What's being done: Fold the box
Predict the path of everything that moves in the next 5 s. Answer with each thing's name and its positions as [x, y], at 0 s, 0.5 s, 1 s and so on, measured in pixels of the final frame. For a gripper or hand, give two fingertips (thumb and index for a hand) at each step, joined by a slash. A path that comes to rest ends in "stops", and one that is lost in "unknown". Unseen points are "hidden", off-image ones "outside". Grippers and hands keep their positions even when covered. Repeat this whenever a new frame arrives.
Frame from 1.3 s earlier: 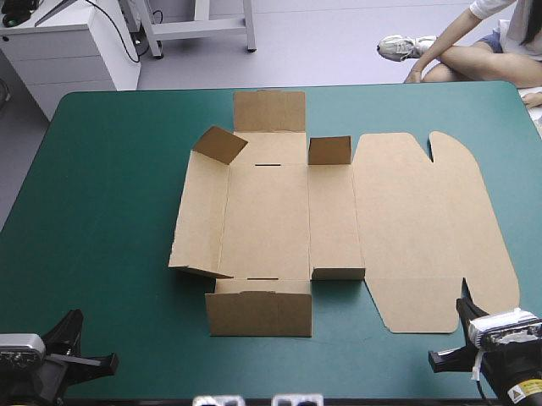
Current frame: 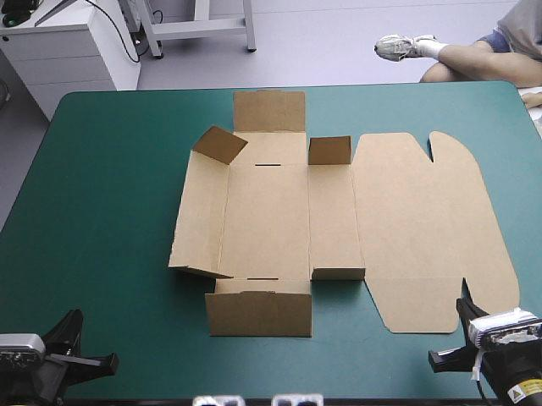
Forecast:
brown cardboard box: [335, 220] [335, 220] [335, 220] [335, 220] [335, 220] [335, 220] [335, 220] [337, 220] [325, 200] [320, 204] [315, 235]
left gripper: [79, 310]/[114, 361] [110, 272]/[134, 308] [141, 234]/[153, 254] [172, 196]/[173, 201] [180, 208]/[172, 215] [188, 222]/[172, 231] [195, 235]/[172, 246] [207, 244]/[194, 247] [194, 209]/[186, 208] [183, 179]/[178, 177] [210, 160]/[206, 156]

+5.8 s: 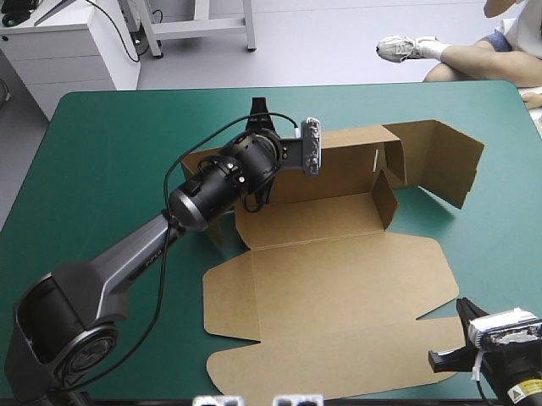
brown cardboard box: [330, 262] [326, 266] [319, 269] [314, 271] [311, 272] [311, 272] [311, 273] [311, 273] [308, 272] stops
left gripper: [257, 161]/[256, 154] [253, 162]/[252, 156] [248, 164]/[247, 157] [245, 166]/[244, 159] [244, 167]/[243, 160] [244, 167]/[243, 160] [244, 167]/[243, 160] [244, 167]/[243, 160] [247, 163]/[246, 156] stops
right gripper: [432, 359]/[462, 299] [432, 359]/[462, 299] [443, 333]/[467, 288] [463, 284]/[476, 265] [453, 217]/[466, 208] [409, 151]/[431, 140] [396, 136]/[413, 133] [400, 158]/[412, 158] [404, 192]/[416, 194] [399, 209]/[411, 206] [396, 236]/[406, 222]
human hand on the left: outside outside outside outside [472, 44]/[458, 49] [472, 44]/[459, 49] [466, 49]/[455, 56] [454, 58]/[446, 69] [451, 58]/[445, 70] [446, 69]/[440, 80] [443, 83]/[432, 88]

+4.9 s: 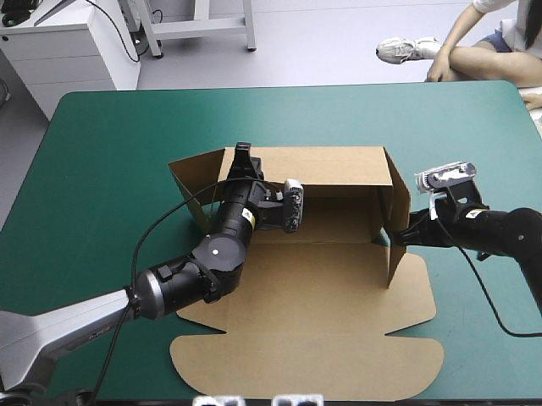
brown cardboard box: [304, 272] [304, 272] [303, 272] [303, 272] [303, 272] [303, 272] [305, 272] [310, 269] [313, 266] [313, 264] [313, 259]
left gripper: [246, 162]/[245, 156] [246, 162]/[245, 156] [246, 162]/[245, 156] [246, 163]/[245, 156] [247, 163]/[246, 156] [247, 163]/[246, 156] [248, 163]/[247, 156] [255, 166]/[253, 159] [268, 170]/[267, 159] [283, 172]/[285, 157] [312, 199]/[318, 173]
right gripper: [395, 238]/[406, 222] [398, 233]/[404, 225] [381, 231]/[386, 226] [371, 229]/[375, 224] [363, 227]/[367, 222] [356, 224]/[359, 220] [356, 222]/[359, 217] [353, 205]/[358, 200] [355, 193]/[361, 185] [361, 189]/[370, 177] [365, 181]/[376, 164]
human hand on the left: [445, 82]/[434, 88] [436, 84]/[426, 89] [432, 85]/[421, 90] [448, 85]/[438, 90] [470, 84]/[460, 90] [492, 83]/[482, 90] [496, 68]/[484, 83] [496, 62]/[484, 79] [493, 61]/[483, 77] [489, 60]/[482, 73] [487, 61]/[482, 75]

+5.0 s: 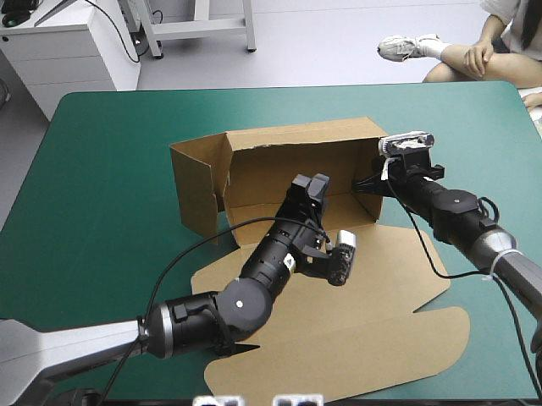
brown cardboard box: [313, 258] [314, 258] [317, 263] [317, 263] [317, 263] [349, 277] [328, 280] [324, 285] [327, 280] [332, 274] [336, 269]
left gripper: [316, 204]/[323, 177] [279, 235]/[283, 200] [230, 244]/[228, 190] [108, 192]/[103, 166] [96, 188]/[91, 178] [100, 179]/[97, 174] [112, 181]/[109, 175] [113, 177]/[111, 171] [122, 176]/[120, 169] [126, 178]/[123, 171] [129, 180]/[126, 172]
right gripper: [365, 180]/[376, 162] [370, 176]/[383, 165] [372, 178]/[389, 172] [372, 178]/[390, 173] [372, 178]/[390, 173] [406, 180]/[417, 179] [398, 191]/[409, 189] [400, 208]/[411, 206] [390, 194]/[402, 191] [378, 182]/[400, 180] [364, 171]/[398, 168]

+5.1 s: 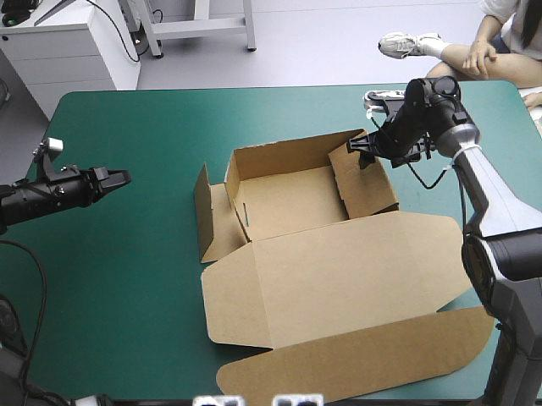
brown cardboard box: [337, 267] [337, 267] [338, 267] [339, 267] [302, 243] [287, 226] [305, 226] [324, 225] [332, 227] [335, 231] [323, 234]
left gripper: [130, 180]/[127, 173] [131, 180]/[128, 173] [130, 181]/[126, 174] [127, 182]/[124, 175] [149, 185]/[145, 179] [172, 185]/[169, 178] [193, 179]/[190, 171] [215, 172]/[212, 165] [230, 168]/[228, 160] [243, 165]/[241, 157] [240, 176]/[220, 176]
right gripper: [361, 167]/[397, 165] [370, 196]/[405, 193] [376, 202]/[401, 199] [381, 204]/[394, 201] [367, 178]/[378, 176] [360, 162]/[371, 160] [369, 163]/[379, 161] [377, 165]/[388, 162] [381, 166]/[391, 164] [381, 168]/[391, 165] [359, 167]/[370, 164]
human hand on the left: [495, 59]/[487, 79] [496, 60]/[487, 79] [496, 60]/[487, 79] [496, 60]/[487, 79] [497, 60]/[487, 78] [497, 59]/[488, 77] [495, 58]/[487, 76] [494, 58]/[486, 75] [489, 60]/[485, 74] [483, 63]/[483, 72] [484, 63]/[485, 73]

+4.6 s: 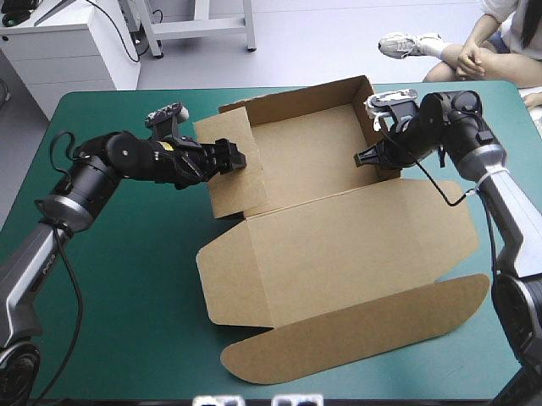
brown cardboard box: [335, 232] [320, 234] [314, 231] [320, 227] [303, 247] [300, 261] [304, 269] [299, 267] [296, 264] [294, 264] [292, 265]
left gripper: [246, 165]/[243, 156] [238, 178]/[215, 181] [224, 189]/[198, 193] [214, 190]/[199, 192] [208, 198]/[197, 200] [214, 209]/[203, 209] [223, 219]/[211, 217] [226, 208]/[213, 206] [228, 203]/[214, 200] [232, 202]/[211, 199] [237, 202]/[207, 199]
right gripper: [381, 168]/[391, 166] [354, 167]/[365, 164] [346, 163]/[357, 160] [354, 161]/[365, 158] [349, 181]/[360, 178] [352, 199]/[362, 196] [358, 212]/[368, 210] [359, 212]/[370, 210] [360, 211]/[370, 210] [354, 209]/[371, 206] [345, 206]/[372, 202]

